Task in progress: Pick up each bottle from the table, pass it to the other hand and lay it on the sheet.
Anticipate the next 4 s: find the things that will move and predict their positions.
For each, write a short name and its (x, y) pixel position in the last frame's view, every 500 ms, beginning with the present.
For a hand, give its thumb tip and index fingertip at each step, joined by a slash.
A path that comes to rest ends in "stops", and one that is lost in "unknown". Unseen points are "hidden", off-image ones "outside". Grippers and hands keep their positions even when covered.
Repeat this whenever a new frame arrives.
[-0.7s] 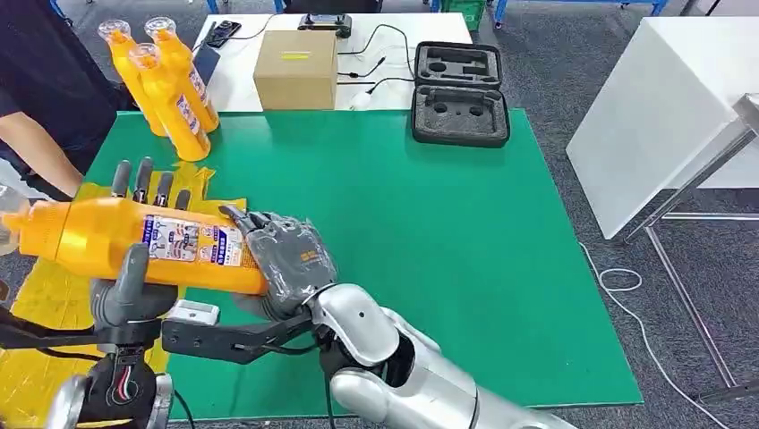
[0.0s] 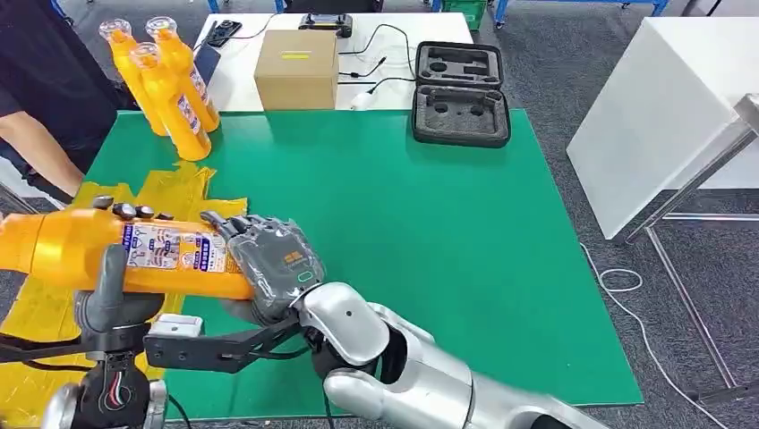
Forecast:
orange bottle with clear cap: (114, 252) (111, 266) (89, 266) (53, 246) (73, 225) (151, 265) (160, 297) (167, 292) (173, 282)
left robot hand: (116, 249)/(102, 201) (90, 262)/(76, 213) (85, 260)/(52, 214) (102, 239)/(37, 203) (127, 229)/(70, 201) (181, 287)/(183, 233) (193, 316)/(198, 268) (204, 322)/(199, 261) (223, 321)/(206, 261)
right robot hand: (224, 301)/(204, 214) (251, 309)/(250, 221) (293, 301)/(309, 220) (351, 277)/(379, 214) (401, 270)/(425, 207) (417, 283)/(428, 198) (407, 298)/(412, 208) (400, 310)/(402, 216) (398, 312)/(400, 218)

